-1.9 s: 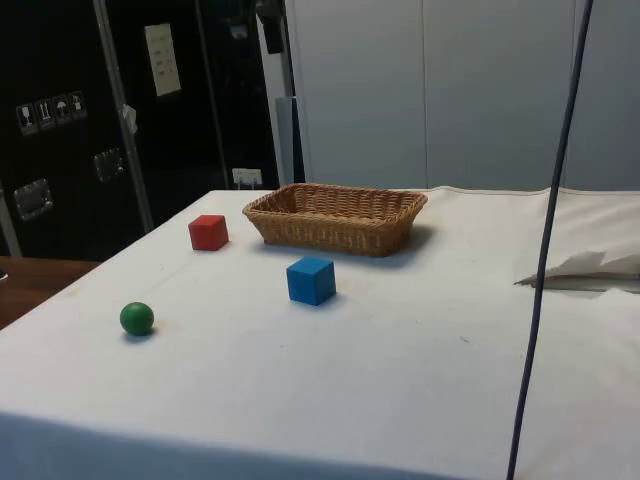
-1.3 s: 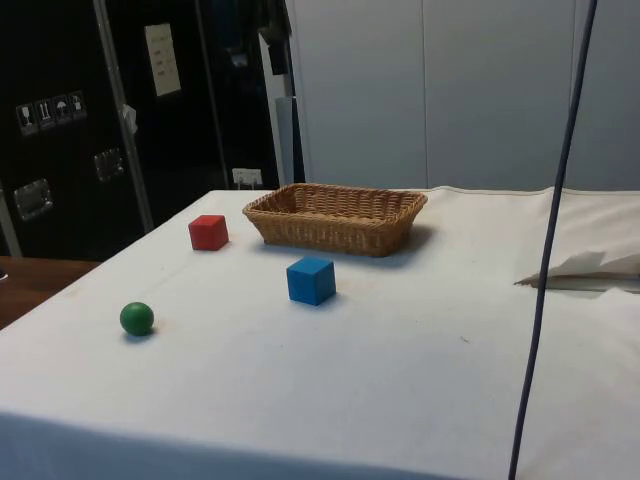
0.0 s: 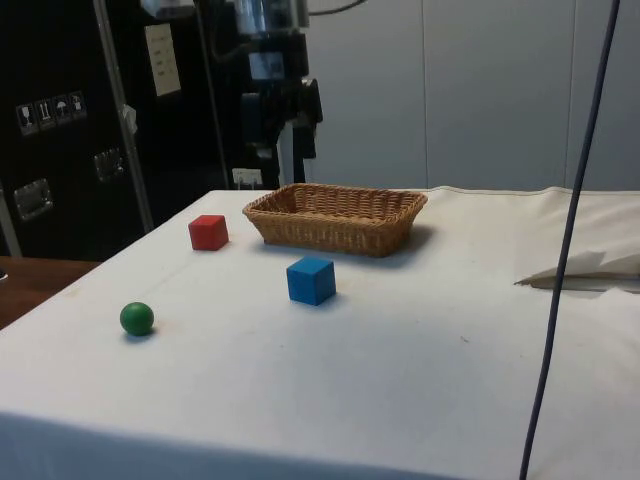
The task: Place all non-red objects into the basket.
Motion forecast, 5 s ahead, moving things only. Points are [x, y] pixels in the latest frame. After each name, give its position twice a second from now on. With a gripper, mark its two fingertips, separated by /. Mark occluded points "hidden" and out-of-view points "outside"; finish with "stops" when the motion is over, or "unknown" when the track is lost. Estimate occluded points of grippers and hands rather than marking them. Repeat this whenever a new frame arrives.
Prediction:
blue cube: [311, 281] [311, 281] [311, 281] [311, 281] [311, 281] [311, 281] [311, 281] [310, 282] [304, 259] [297, 231] [292, 202]
black two-finger gripper: [269, 177]/[308, 157] [280, 206]/[316, 187] [287, 232]/[322, 211] [292, 256]/[327, 232] [292, 266]/[327, 241] [291, 276]/[328, 251] [289, 290]/[325, 261] [295, 294]/[319, 271] [291, 272]/[313, 251] [283, 244]/[307, 223] [278, 214]/[302, 194]

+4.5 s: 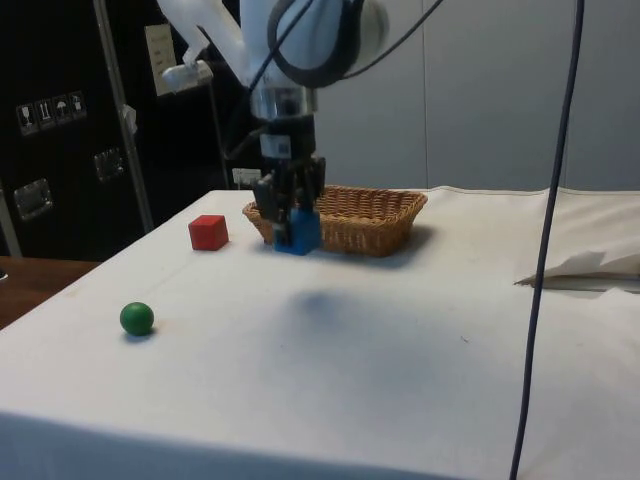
blue cube: [297, 231] [292, 202] [286, 174] [288, 159] [296, 157] [305, 172] [309, 195] [309, 201] [309, 208] stops
black two-finger gripper: [283, 244]/[307, 223] [278, 214]/[302, 194] [272, 184]/[296, 165] [275, 169]/[297, 152] [284, 164]/[306, 150] [293, 180]/[315, 164] [296, 200]/[320, 185] [291, 192]/[321, 179] [287, 184]/[322, 173] [275, 175]/[314, 164] [257, 173]/[299, 161]

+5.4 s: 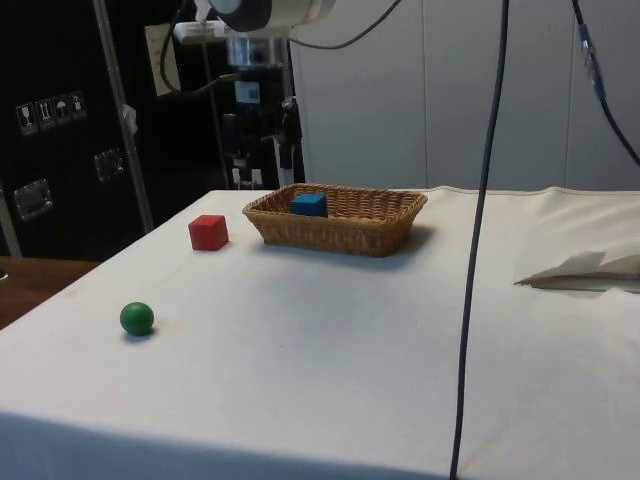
green ball: [137, 319] [137, 319] [137, 319] [137, 319] [137, 319] [137, 319] [137, 319] [137, 319] [140, 306] [142, 294] [156, 273]
black two-finger gripper: [243, 181]/[287, 168] [217, 192]/[264, 180] [182, 207]/[233, 189] [152, 225]/[207, 203] [123, 255]/[180, 232] [108, 287]/[166, 262] [112, 319]/[169, 290] [108, 341]/[166, 311] [117, 328]/[164, 304] [126, 315]/[162, 296] [144, 294]/[172, 278]

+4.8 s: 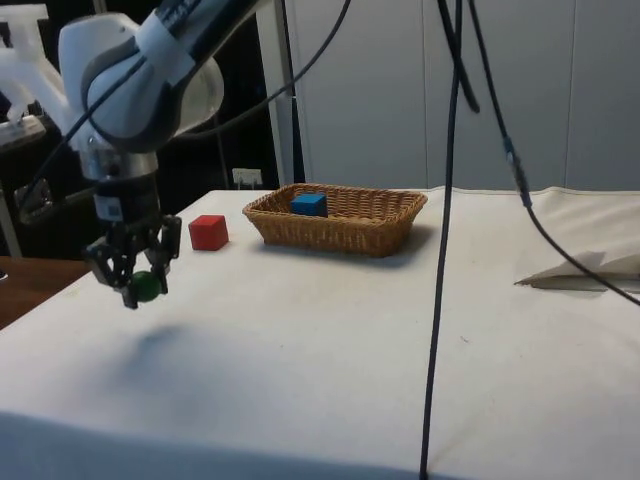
green ball: [144, 286] [173, 255] [201, 231] [228, 219] [248, 212] [273, 203] [296, 194] [313, 187] [330, 187] [344, 195] [359, 203]
black two-finger gripper: [132, 307]/[161, 292] [161, 275]/[188, 258] [190, 251]/[214, 234] [218, 239]/[241, 225] [238, 231]/[260, 218] [262, 220]/[283, 208] [285, 211]/[305, 199] [305, 203]/[322, 193] [322, 202]/[338, 193] [337, 210]/[351, 200] [352, 218]/[365, 207]

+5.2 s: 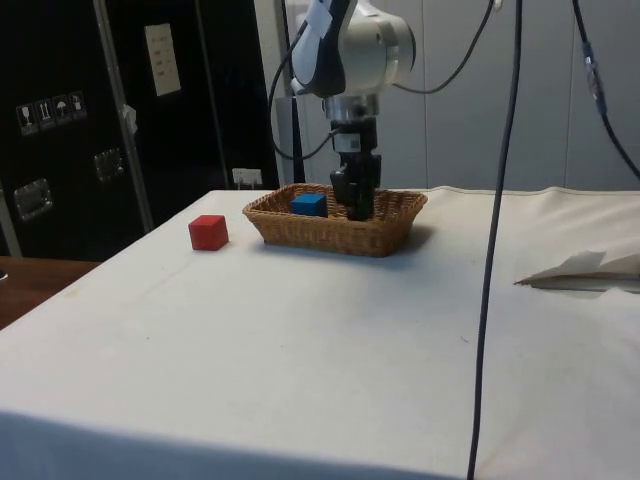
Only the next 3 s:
green ball: [362, 208] [349, 208] [344, 208] stops
black two-finger gripper: [355, 223]/[368, 212] [349, 219]/[371, 202] [341, 201]/[367, 185] [324, 181]/[351, 170] [301, 173]/[330, 164] [278, 174]/[308, 164] [264, 178]/[294, 168]

